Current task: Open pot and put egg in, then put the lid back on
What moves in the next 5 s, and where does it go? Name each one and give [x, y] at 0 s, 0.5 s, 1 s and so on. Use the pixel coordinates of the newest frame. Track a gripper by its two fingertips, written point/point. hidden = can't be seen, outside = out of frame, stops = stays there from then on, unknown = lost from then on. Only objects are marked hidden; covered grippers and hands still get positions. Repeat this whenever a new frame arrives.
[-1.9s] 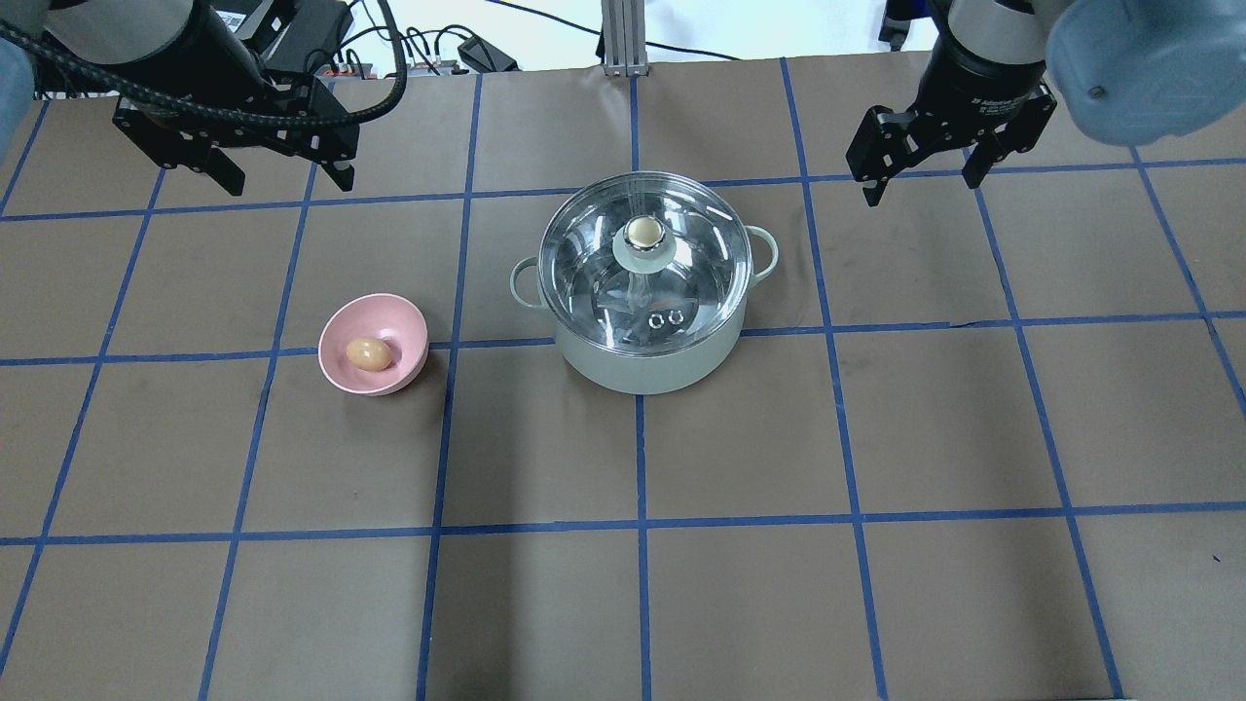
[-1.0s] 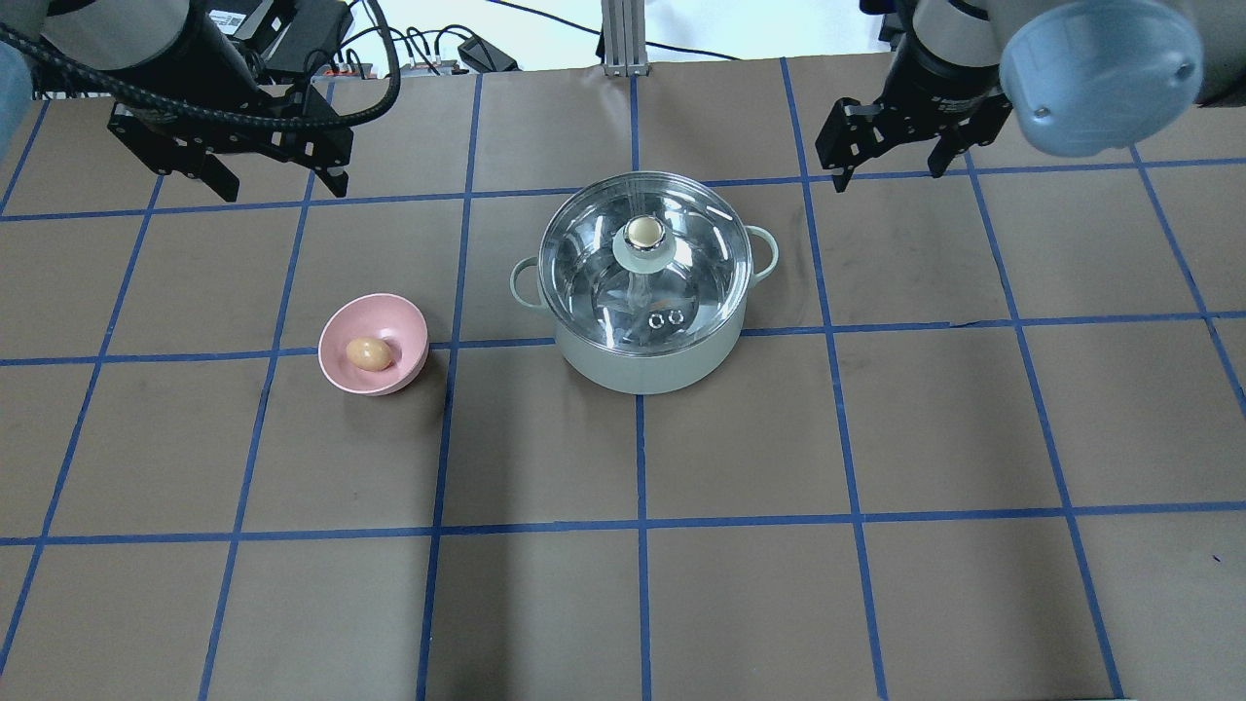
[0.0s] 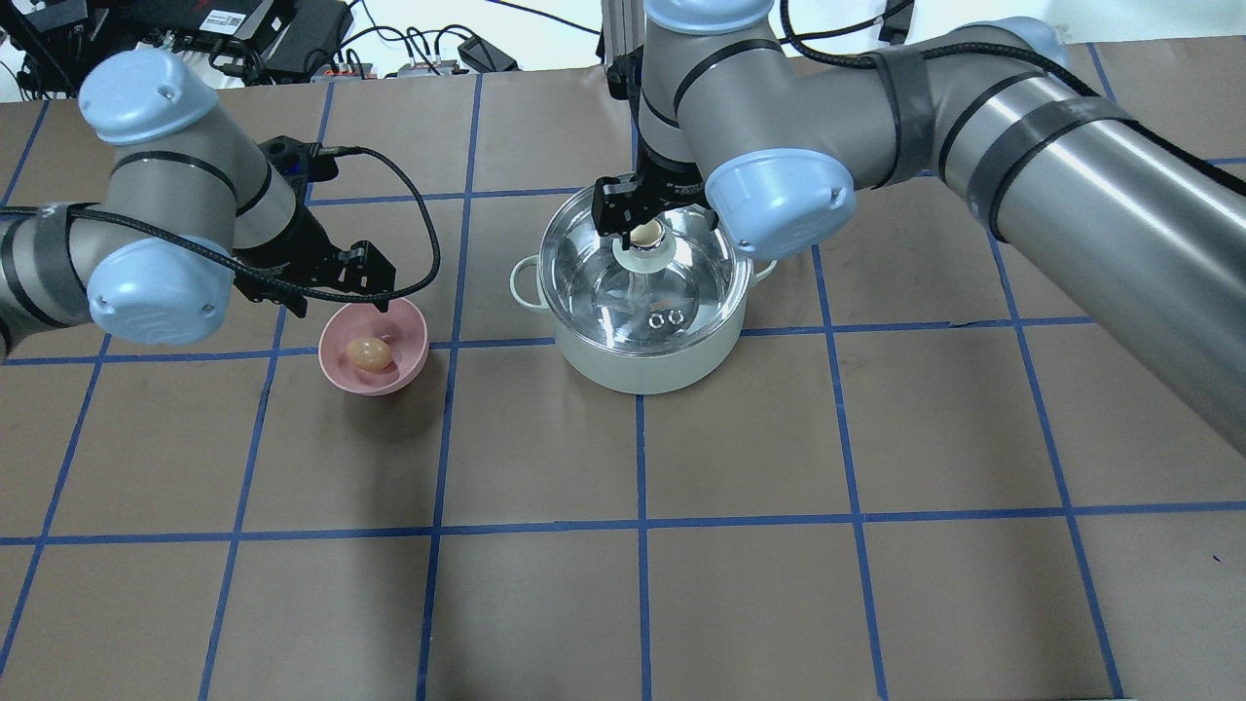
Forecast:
glass pot lid: [644, 263] [642, 263] [640, 263] [639, 262] [668, 219] [759, 198] [867, 182] [975, 166] [995, 170] [995, 178] [994, 186]
robot's left gripper: [306, 310]/[382, 304] [332, 325]/[402, 319] [335, 333]/[404, 327] [333, 342]/[402, 339] [338, 351]/[406, 349] [342, 357]/[409, 355] [340, 350]/[408, 347] [344, 334]/[411, 329] [351, 338]/[417, 332] [348, 337]/[414, 331] [362, 340]/[427, 332]
robot's right gripper: [631, 243]/[711, 227] [615, 260]/[693, 244] [611, 260]/[685, 244] [622, 257]/[662, 248] [634, 222]/[677, 214] [827, 159]/[874, 152] [980, 147]/[1029, 141] [991, 154]/[1040, 148] [995, 164]/[1043, 157] [991, 171]/[1039, 164] [988, 177]/[1036, 171]

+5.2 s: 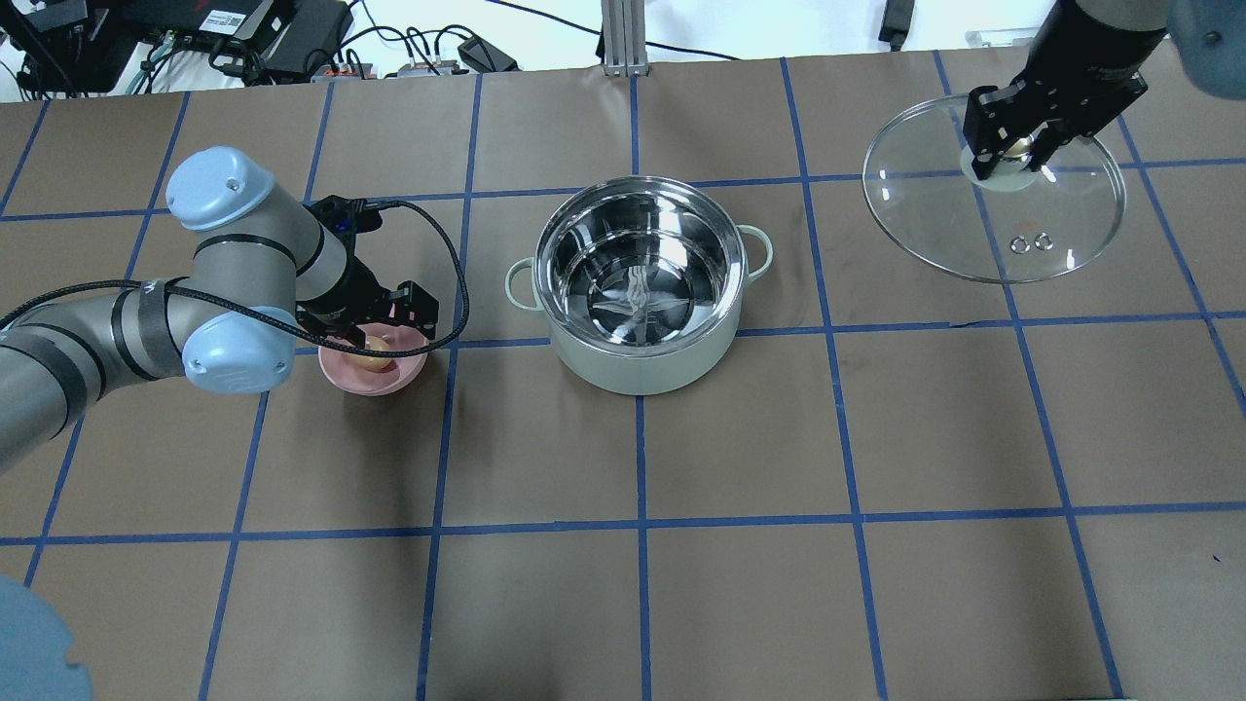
robot's left gripper: [367, 341]/[431, 332] [360, 337]/[425, 328] [337, 337]/[405, 331] [329, 335]/[397, 330] [322, 335]/[391, 330] [325, 340]/[393, 334] [322, 336]/[391, 330] [330, 339]/[392, 334] [340, 344]/[395, 339] [343, 350]/[399, 345] [348, 354]/[401, 349]

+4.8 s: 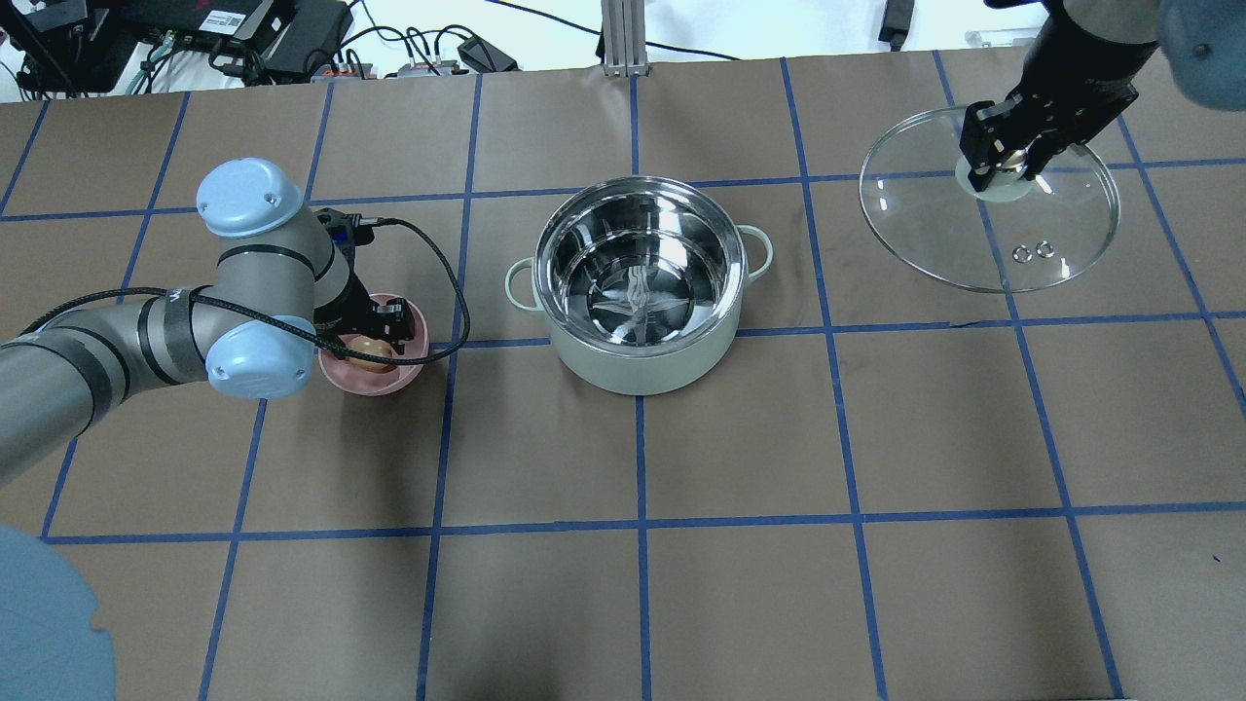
glass pot lid: [991, 199] [989, 199] [987, 199] [986, 202] [986, 204] [985, 206] [984, 206] [980, 209] [965, 208] [963, 205] [949, 204]
brown egg: [370, 352] [372, 352] [372, 352] [370, 347] [368, 342] [383, 322] [442, 266] [543, 234] [639, 240] [646, 282] [652, 312]
robot's left gripper: [346, 353]/[400, 348] [352, 356]/[400, 351] [357, 358]/[400, 354] [352, 351]/[395, 347] [336, 358]/[383, 353] [355, 326]/[403, 318] [416, 256]/[467, 244] [550, 234]/[601, 221] [614, 238]/[663, 228] [609, 283]/[655, 275] [590, 291]/[664, 279]
robot's right gripper: [983, 191]/[1029, 182] [982, 192]/[1028, 183] [982, 192]/[1027, 183] [982, 194]/[1027, 184] [981, 196]/[1026, 187] [979, 200]/[1024, 191] [979, 202]/[1024, 192] [975, 201]/[1019, 191] [961, 201]/[1004, 193] stops

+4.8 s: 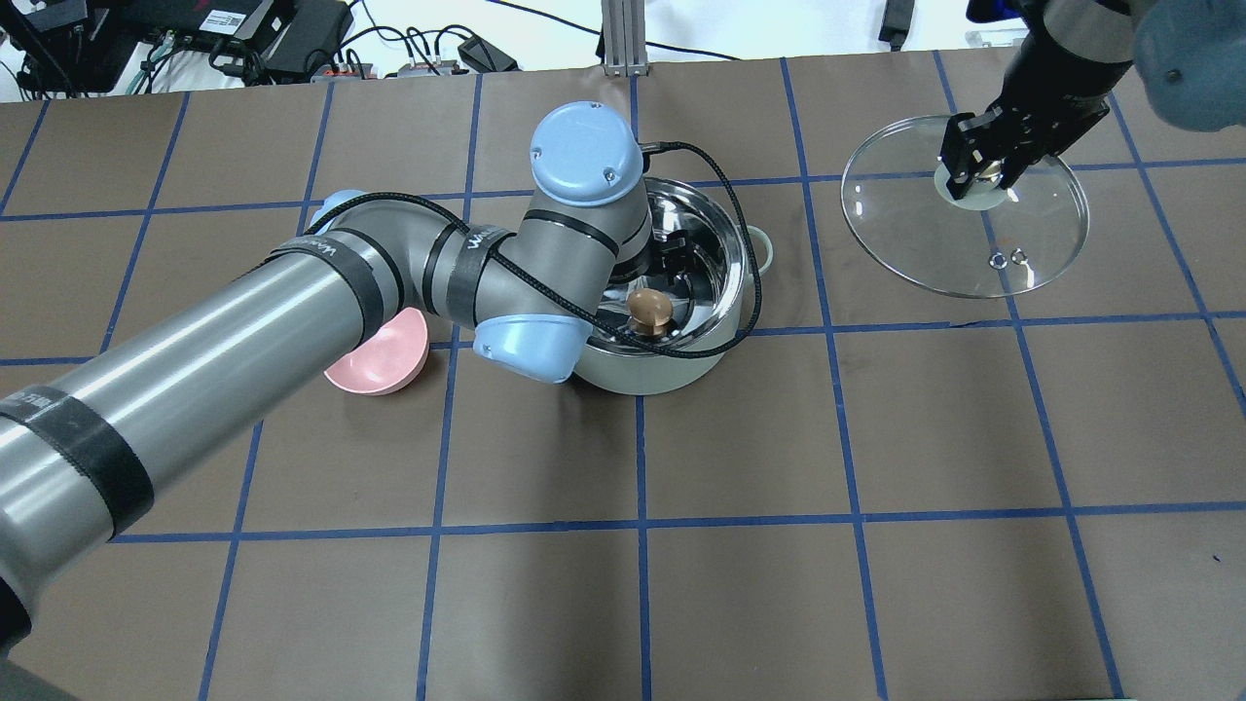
glass pot lid: [966, 204] [916, 204] [866, 204] [816, 205] [742, 226] [672, 245] [657, 250] [645, 254] stops
brown egg: [650, 310] [656, 317] [661, 325] [666, 333] stops
robot's left gripper: [601, 287]/[660, 277] [573, 279]/[654, 269] [461, 258]/[555, 248] [329, 240]/[428, 229] [280, 224]/[382, 214] [207, 219]/[308, 203] [230, 188]/[333, 179] [299, 185]/[399, 179] [306, 187]/[405, 182] [293, 178]/[393, 172] [279, 180]/[380, 174]
robot's right gripper: [961, 199]/[1004, 191] [962, 199]/[1005, 191] [917, 195]/[960, 182] [797, 208]/[836, 185] [713, 229]/[748, 205] [666, 246]/[699, 223] [644, 249]/[676, 227] [640, 251]/[672, 230] stops

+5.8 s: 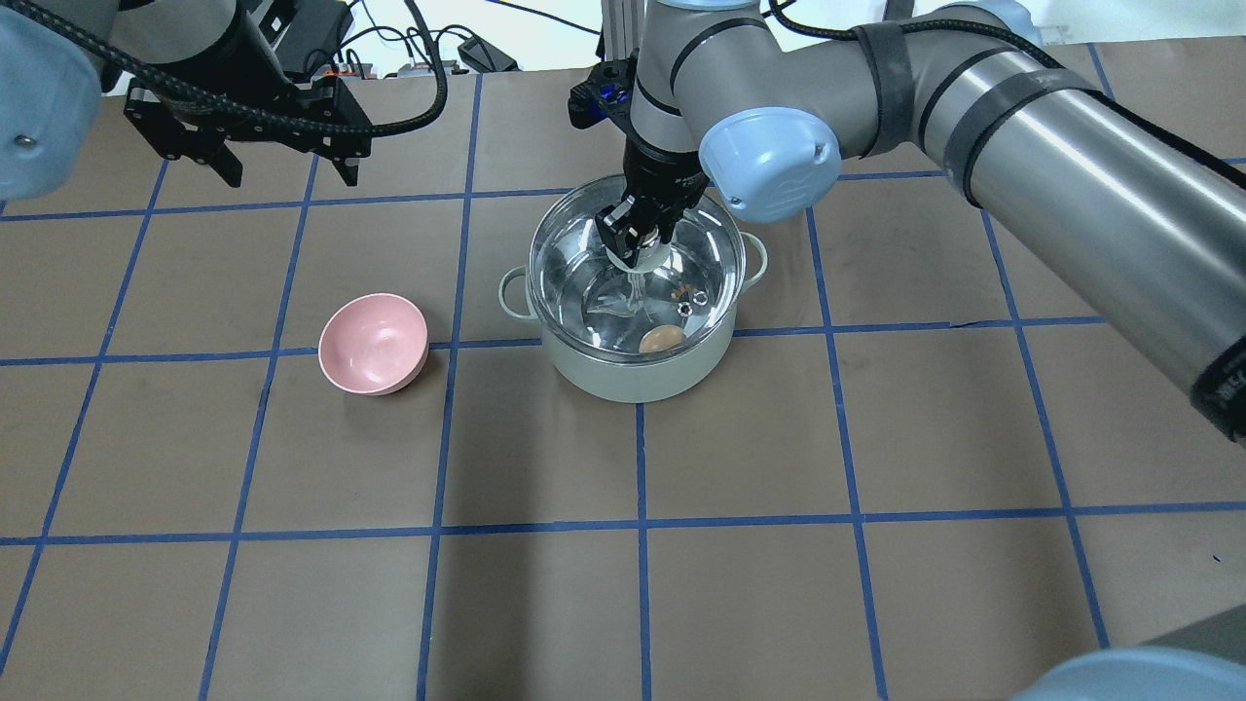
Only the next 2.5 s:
robot's left gripper: [247, 179]/[353, 176] [250, 176]/[356, 173] [267, 190]/[370, 184] [282, 202]/[384, 195] [264, 188]/[368, 184] [261, 187]/[364, 183]
robot's right gripper: [630, 263]/[662, 242] [631, 269]/[662, 248] [630, 271]/[662, 250] [622, 260]/[670, 227] [693, 218]/[760, 177] [910, 171]/[993, 146]

